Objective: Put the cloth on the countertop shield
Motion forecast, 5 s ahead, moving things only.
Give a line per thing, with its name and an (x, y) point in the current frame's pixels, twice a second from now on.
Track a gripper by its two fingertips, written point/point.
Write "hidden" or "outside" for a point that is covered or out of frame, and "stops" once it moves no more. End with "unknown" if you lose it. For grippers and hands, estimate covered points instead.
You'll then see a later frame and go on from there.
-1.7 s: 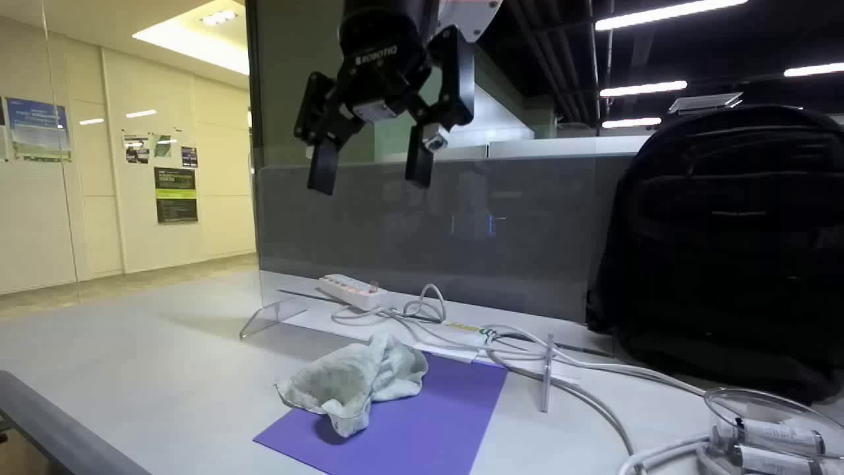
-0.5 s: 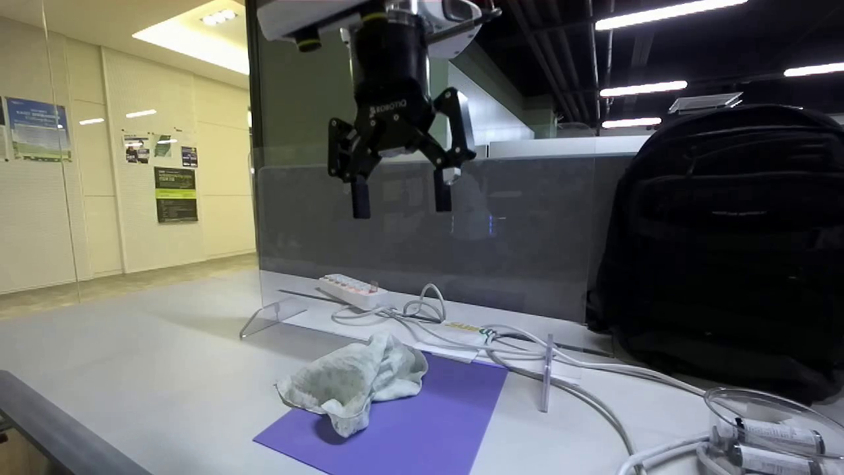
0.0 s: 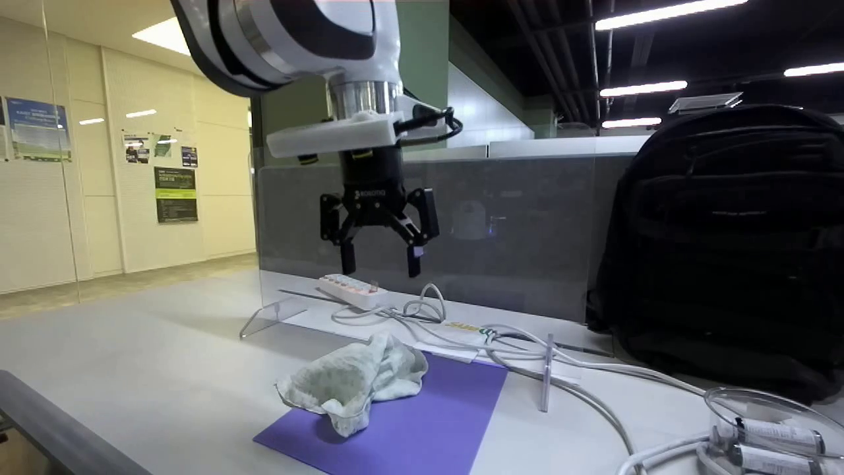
white cloth with green pattern: (353, 380) (353, 380) (353, 380) (353, 380) (354, 379) (355, 377) (356, 374) (354, 296) (345, 240) (347, 224) (362, 182)
gripper: (414, 275)/(353, 273) (408, 290)/(348, 288) (404, 321)/(344, 318) (403, 346)/(346, 343) (384, 361)/(351, 360) (363, 367)/(358, 367) (360, 355)/(359, 355) (356, 255)/(355, 255) (340, 169)/(339, 169) (340, 170)/(339, 170) (371, 124)/(371, 124)

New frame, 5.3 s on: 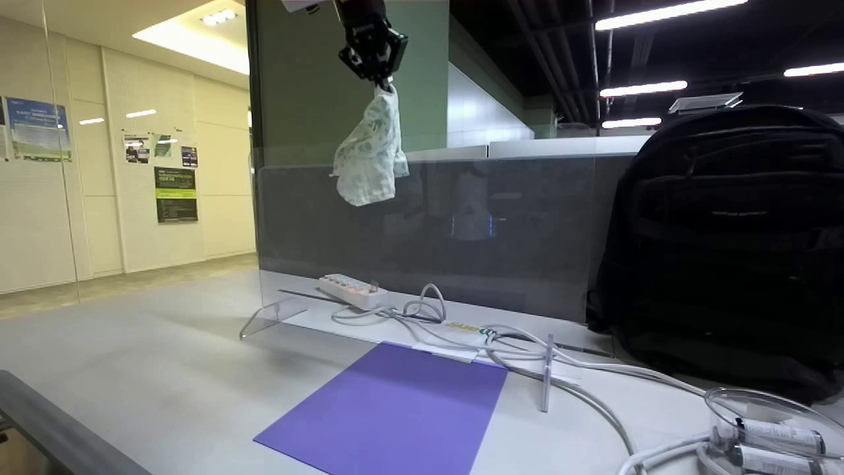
white cloth with green pattern: (371, 150) (393, 139) (400, 142) (402, 150) (403, 185) (393, 376) stops
gripper: (387, 102)/(386, 102) (426, 104)/(425, 104) (437, 130)/(436, 130) (444, 135)/(428, 138) (451, 122)/(420, 128) (443, 128)/(410, 135) (429, 139)/(392, 147) (416, 115)/(377, 126) (387, 55)/(343, 78) (396, 184)/(348, 193) (387, 224)/(338, 229)

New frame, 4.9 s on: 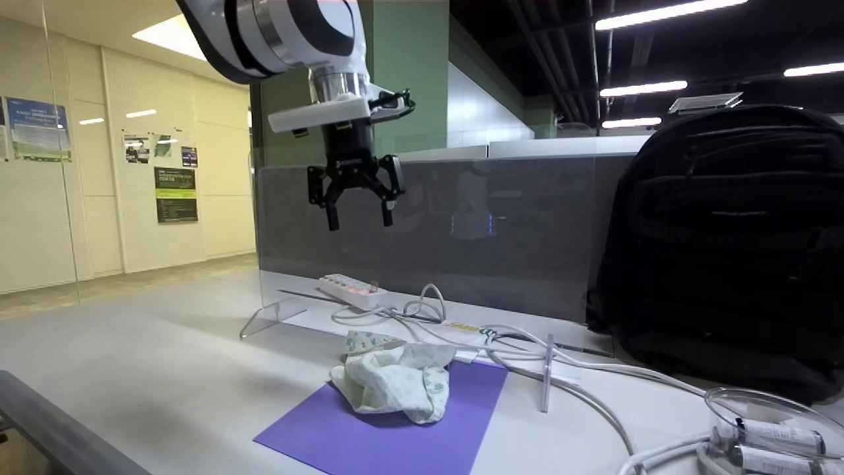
white cloth with green pattern: (393, 376) (393, 376) (393, 376) (393, 376) (393, 376) (392, 377) (370, 342) (345, 269) (337, 235) (342, 213) (342, 167)
gripper: (387, 226)/(337, 230) (392, 231)/(342, 238) (387, 302)/(337, 304) (395, 354)/(345, 348) (375, 362)/(349, 357) (356, 357)/(355, 357) (356, 309)/(356, 309) (348, 208)/(347, 208) (343, 167)/(343, 167) (356, 154)/(355, 154) (352, 112)/(351, 112)

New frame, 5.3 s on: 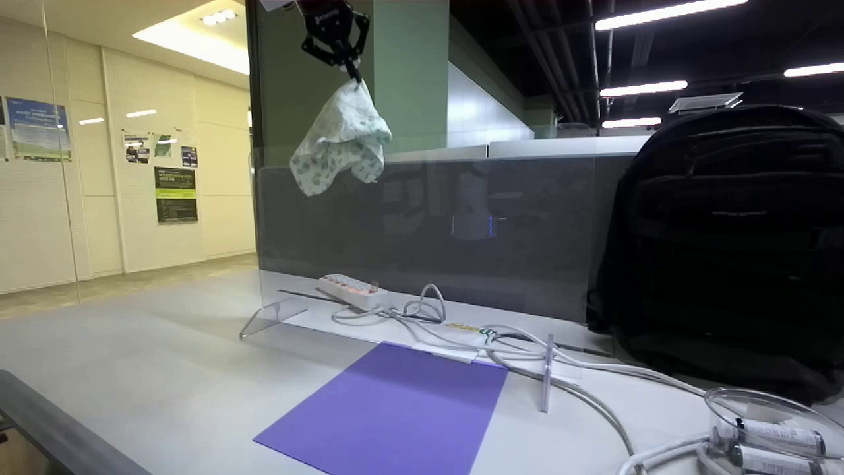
white cloth with green pattern: (340, 139) (355, 107) (363, 113) (367, 133) (367, 140) (364, 141) (355, 146) (338, 141) (324, 136) (325, 140) (333, 148)
gripper: (358, 82)/(358, 82) (365, 37)/(365, 37) (365, 47)/(365, 47) (377, 78)/(377, 78) (374, 91)/(374, 91) (366, 82)/(365, 82) (330, 102)/(329, 102) (314, 89)/(314, 89) (302, 72)/(302, 72) (317, 83)/(317, 83) (342, 102)/(342, 102)

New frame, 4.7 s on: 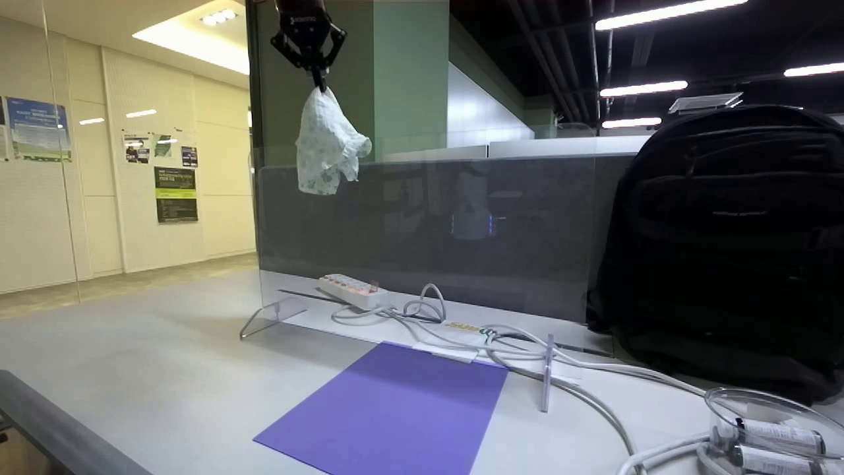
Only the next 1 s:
gripper: (323, 91)/(322, 91) (350, 106)/(346, 106) (363, 105)/(334, 107)

